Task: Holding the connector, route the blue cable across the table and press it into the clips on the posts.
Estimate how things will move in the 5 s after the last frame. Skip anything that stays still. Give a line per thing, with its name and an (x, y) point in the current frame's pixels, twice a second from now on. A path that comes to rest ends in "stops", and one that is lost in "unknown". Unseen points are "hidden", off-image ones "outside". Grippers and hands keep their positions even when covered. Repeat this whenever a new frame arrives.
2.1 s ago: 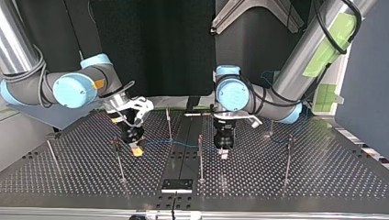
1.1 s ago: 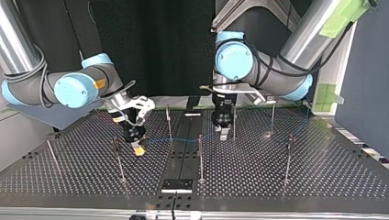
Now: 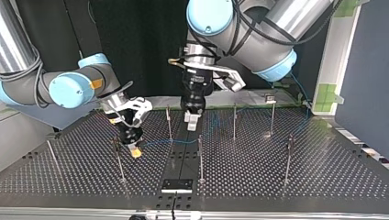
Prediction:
robot's left gripper: (188, 124) (177, 125) (177, 138) (175, 147) (179, 146) (179, 145) (183, 136) (182, 127) (182, 117) (186, 101) (180, 108)
robot's right gripper: (140, 148) (141, 148) (141, 148) (141, 148) (140, 148) (140, 148) (142, 144) (144, 130) (147, 119) (149, 107) (146, 109)

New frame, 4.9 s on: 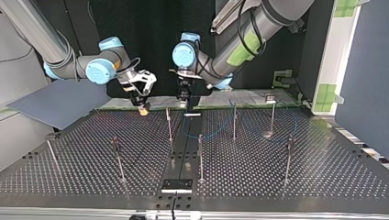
robot's left gripper: (182, 106) (183, 113) (179, 117) (182, 127) (185, 124) (183, 115) (172, 102) (156, 94) (157, 97) (158, 98) (152, 108)
robot's right gripper: (146, 109) (144, 110) (140, 114) (137, 117) (138, 121) (134, 121) (131, 120) stops

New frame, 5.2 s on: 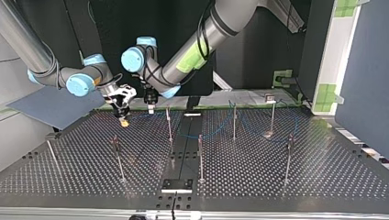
blue cable with connector: (222, 123) (222, 123) (222, 123) (221, 123) (220, 123) (215, 124) (208, 124) (204, 125) stops
robot's left gripper: (151, 109) (149, 117) (157, 118) (155, 115) (151, 117) (143, 122) (143, 129) (136, 135) (136, 140) (134, 151) (137, 150)
robot's right gripper: (128, 121) (128, 121) (129, 120) (129, 120) (125, 124) (116, 133) (102, 139) (98, 141) (92, 146) (90, 147) (93, 147)

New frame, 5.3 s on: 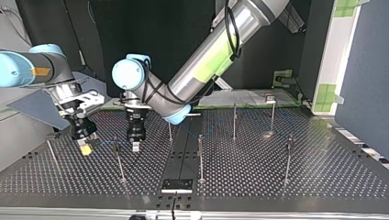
robot's left gripper: (134, 150) (134, 144) (138, 142) (142, 138) (138, 130) (123, 101) (133, 109) (153, 129) (168, 137) (175, 133) (185, 124)

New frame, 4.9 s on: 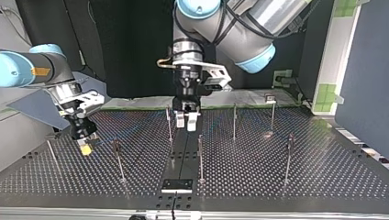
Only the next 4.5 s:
robot's left gripper: (184, 126) (189, 116) (195, 105) (202, 91) (212, 81) stops

